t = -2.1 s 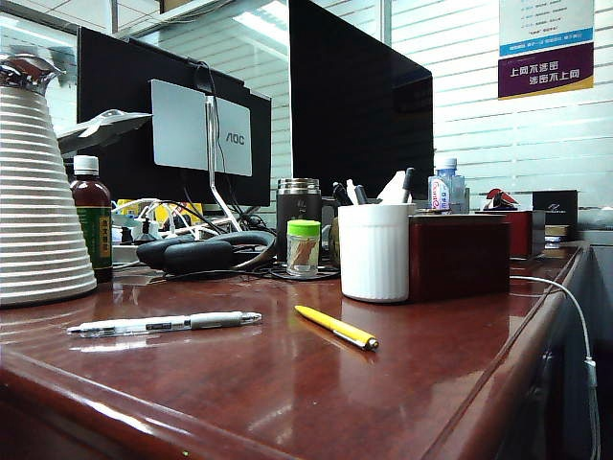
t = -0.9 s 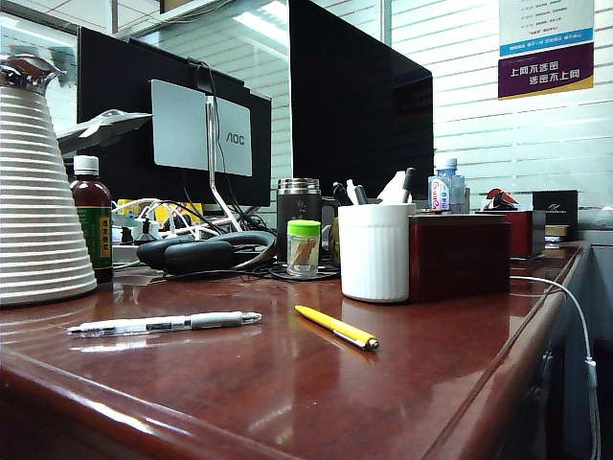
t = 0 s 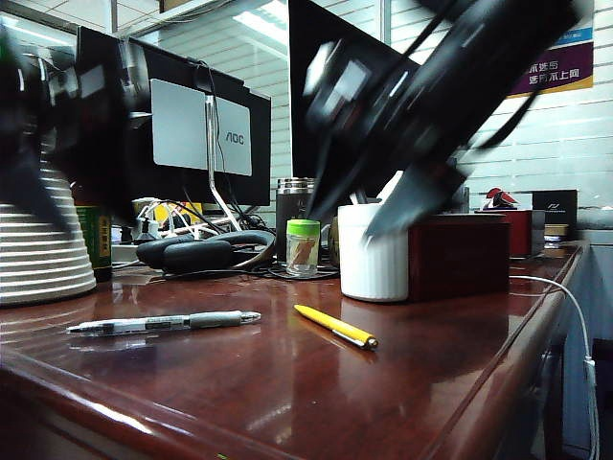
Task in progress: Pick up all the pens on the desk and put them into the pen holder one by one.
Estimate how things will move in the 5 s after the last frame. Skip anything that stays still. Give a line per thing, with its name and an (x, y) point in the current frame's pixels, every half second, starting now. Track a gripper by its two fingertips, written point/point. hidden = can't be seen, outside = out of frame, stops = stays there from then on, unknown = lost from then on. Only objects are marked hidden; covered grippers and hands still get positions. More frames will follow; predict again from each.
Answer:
yellow pen: (336, 328) (336, 328) (336, 328) (340, 327) (333, 302) (280, 167) (306, 22) (342, 89) (349, 166) (359, 200) (369, 233)
robot's left gripper: (71, 246)/(132, 241) (72, 255)/(132, 252) (68, 254)/(129, 253) (66, 254)/(128, 254) (59, 258)/(121, 260) (58, 260)/(119, 261) (56, 260)/(118, 262) (59, 256)/(121, 258) (65, 249)/(125, 253) stops
robot's right gripper: (306, 241)/(363, 255) (317, 306)/(374, 306) (304, 328)/(361, 320) (327, 332)/(341, 330) (330, 329)/(334, 329) (256, 120)/(260, 121) (304, 4)/(307, 6) (340, 103)/(343, 104) (344, 157)/(347, 158) (347, 178)/(359, 179) (341, 153)/(365, 155)

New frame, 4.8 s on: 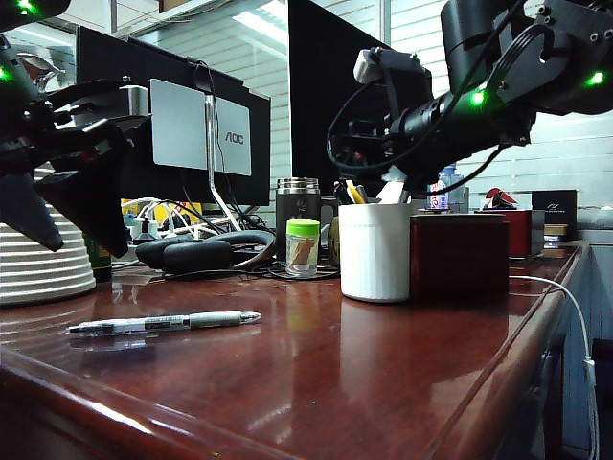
white and clear pen: (165, 324) (165, 324) (165, 324) (165, 324) (165, 324) (165, 324) (162, 322) (326, 69) (371, 89) (374, 123) (372, 159)
robot's left gripper: (62, 248)/(122, 254) (87, 235)/(146, 236) (155, 231)/(205, 214) (131, 307)/(162, 310) (141, 304)/(167, 311) (177, 322)/(204, 332) (189, 329)/(191, 330) (346, 29)/(348, 26) (371, 78)/(373, 76) (375, 119)/(377, 116) (374, 152)/(376, 150)
robot's right gripper: (340, 174)/(365, 175) (355, 60)/(380, 65) outside outside outside outside outside outside outside outside outside

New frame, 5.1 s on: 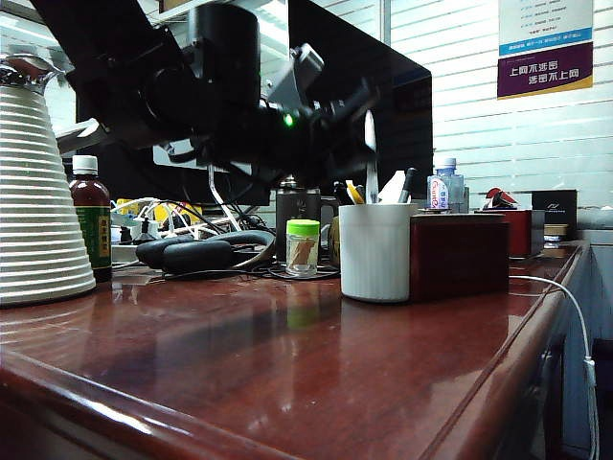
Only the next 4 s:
white and clear pen: (372, 166) (375, 214) (383, 206) stops
robot's left gripper: (374, 157)/(377, 155) (361, 169)/(395, 146) outside outside outside outside (16, 167)/(16, 167) outside outside

